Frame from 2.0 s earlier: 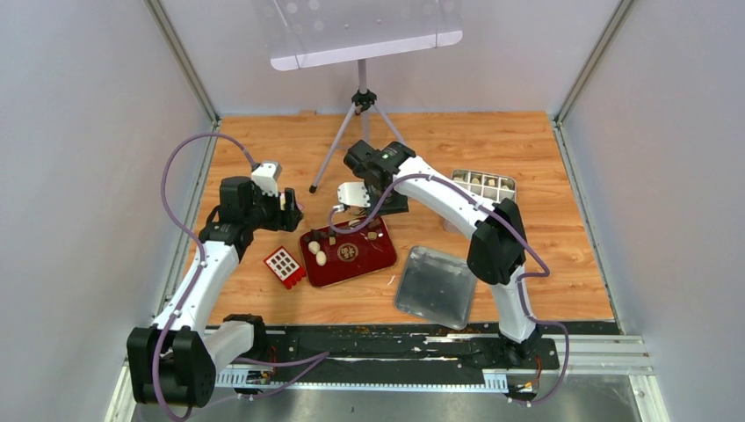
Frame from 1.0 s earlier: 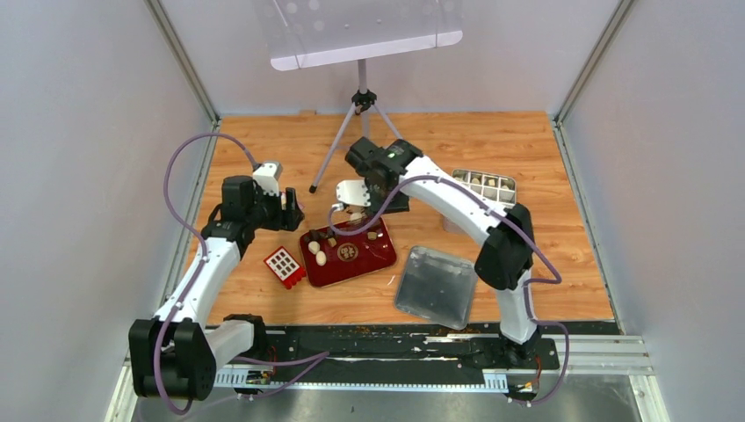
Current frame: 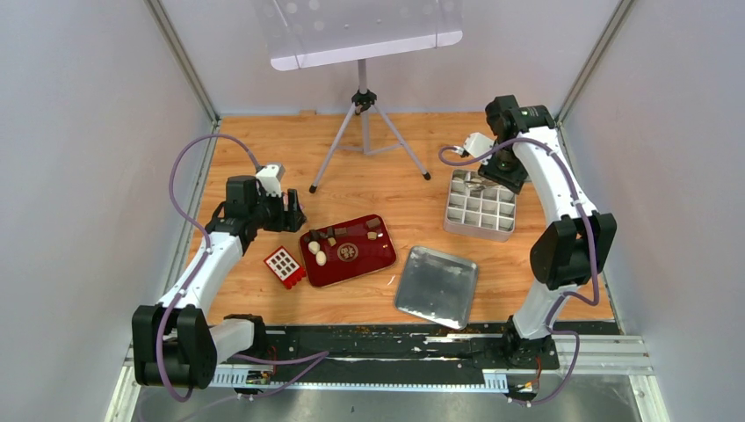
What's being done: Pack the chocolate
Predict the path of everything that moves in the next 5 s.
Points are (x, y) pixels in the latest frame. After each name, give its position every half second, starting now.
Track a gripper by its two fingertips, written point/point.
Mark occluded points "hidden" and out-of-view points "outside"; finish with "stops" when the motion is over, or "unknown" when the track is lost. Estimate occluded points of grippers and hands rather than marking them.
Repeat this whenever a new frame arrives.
metal tongs: (491, 182) (491, 188) (482, 181) (486, 184) (490, 180) (487, 180) (469, 190) (430, 193) (363, 232) (346, 242) (340, 247)
robot's left gripper: (283, 216)/(305, 218) (283, 216)/(305, 218) (283, 215)/(305, 217) (283, 215)/(305, 217) (283, 215)/(305, 217) (283, 215)/(305, 217) (282, 214)/(305, 217) (282, 213)/(304, 215) (276, 208)/(300, 210) (269, 209)/(295, 209) (269, 211)/(294, 212)
robot's right gripper: (517, 192)/(523, 181) (517, 194)/(523, 182) (509, 187)/(514, 177) (513, 189)/(516, 181) (517, 196)/(520, 188) (511, 176)/(513, 169) (517, 194)/(519, 187) (469, 181)/(470, 173) (394, 224)/(389, 211) (373, 233)/(368, 219) (369, 237)/(364, 226)

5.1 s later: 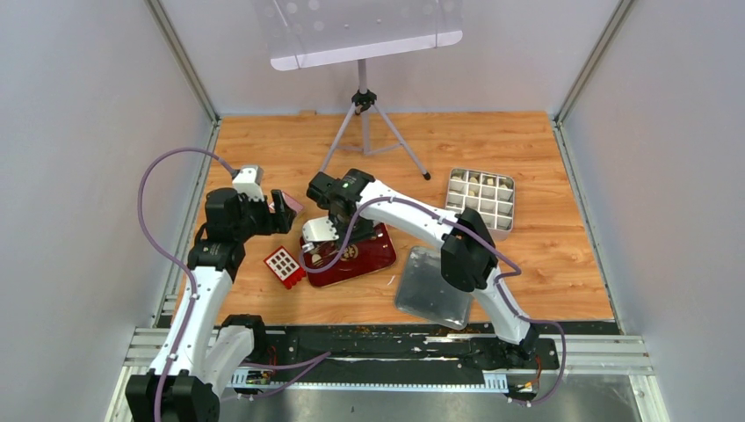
metal tongs: (340, 247) (359, 229) (475, 199) (511, 188) (513, 184) (512, 184) (511, 185) (475, 180) (362, 211) (335, 231) (332, 233)
white chocolate: (317, 258) (335, 237) (448, 200) (485, 185) (486, 181) stops
robot's right gripper: (369, 237)/(364, 225) (393, 221)/(389, 209) (510, 209)/(515, 198) (534, 206)/(543, 197) (531, 189)/(540, 180) (531, 203)/(539, 195) (528, 205)/(539, 196) (493, 193)/(499, 182) (386, 213)/(385, 201) (367, 225)/(364, 211) (360, 226)/(357, 213)

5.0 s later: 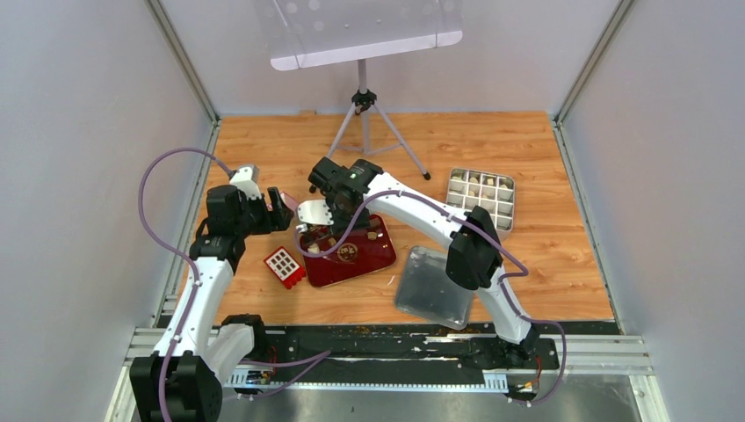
metal tongs: (332, 233) (333, 237) (334, 237) (331, 242) (328, 242) (344, 229) (450, 208) (523, 195) (530, 190) (488, 183) (390, 219)
white chocolate: (314, 247) (314, 249) (314, 250) (307, 256) (300, 249) (318, 233) (417, 206) (493, 188) (502, 183) hidden (504, 194)
robot's right gripper: (360, 226)/(357, 213) (365, 228)/(361, 216) (364, 229)/(359, 216) (362, 239)/(358, 225) (359, 243)/(358, 233) (372, 234)/(371, 223) (462, 221)/(466, 211) (541, 214)/(551, 208) (539, 208)/(552, 201) (496, 197)/(503, 187) (421, 222)/(420, 211)

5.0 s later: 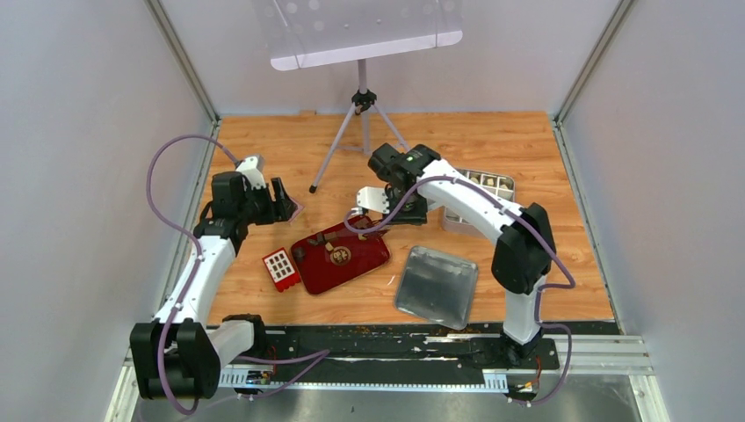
metal tongs: (387, 220) (381, 223) (376, 225) (373, 226) (419, 209) (435, 201) (413, 206) (391, 211) (354, 223) (348, 233) (355, 236)
caramel chocolate: (362, 235) (358, 237) (355, 237) (352, 234) (397, 211) hidden hidden hidden hidden hidden hidden
robot's right gripper: (420, 223)/(419, 211) (411, 219)/(409, 207) (408, 221)/(405, 209) (399, 223)/(396, 214) (439, 212)/(439, 202) (500, 201)/(503, 192) (499, 202)/(503, 190) (443, 204)/(443, 193) (380, 224)/(376, 213) stops

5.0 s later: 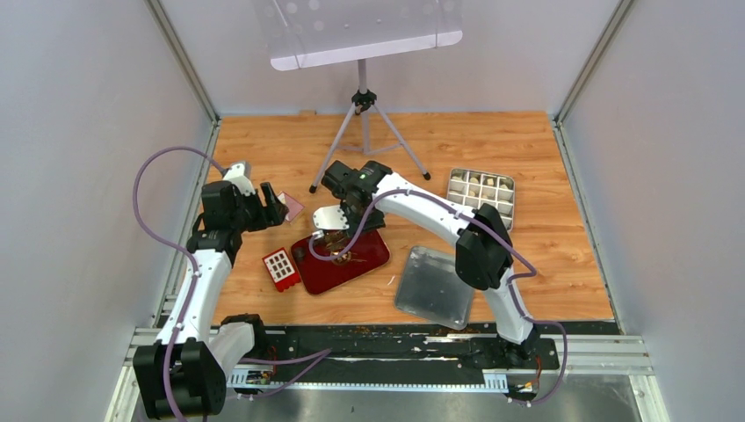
metal tongs: (352, 238) (391, 216) (464, 200) (492, 199) (473, 193) (401, 200) (380, 208) (384, 206) (387, 203) (414, 195) (490, 192)
caramel chocolate: (329, 247) (366, 221) (438, 201) (467, 200) hidden hidden hidden hidden hidden hidden hidden
brown chocolate: hidden (361, 224) (361, 224) (361, 224) (361, 224) (361, 224) (361, 223) (363, 219) (364, 215) (389, 204) (464, 195)
robot's right gripper: (377, 227)/(373, 217) (425, 213)/(424, 202) (510, 204)/(514, 195) (519, 207)/(523, 197) (509, 191)/(513, 179) (418, 203)/(417, 193) (405, 203)/(402, 191) (407, 207)/(402, 196) (407, 206)/(403, 197) (457, 189)/(457, 179) (529, 204)/(534, 197)

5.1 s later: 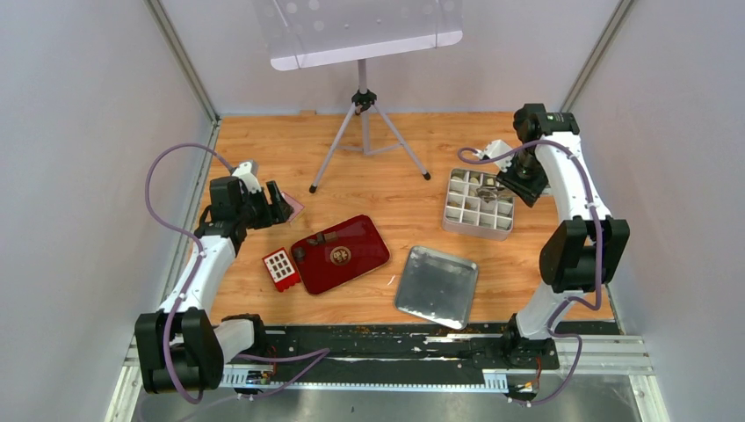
metal tongs: (508, 191) (510, 199) (467, 182) (373, 218) (357, 225) (352, 225) (388, 212) (487, 203) (534, 203) stops
brown chocolate: (331, 235) (331, 235) (331, 235) (331, 235) (329, 235) (327, 233) (363, 219) (461, 203) (507, 200) (509, 203) (505, 206)
robot's right gripper: (530, 205)/(535, 197) (534, 213)/(540, 204) (496, 192)/(501, 182) (398, 215)/(397, 204) (392, 221)/(389, 209) (382, 218)/(380, 210) (405, 215)/(403, 206) (519, 212)/(523, 204) (574, 225)/(579, 217) (564, 225)/(569, 218) (562, 224)/(570, 213)

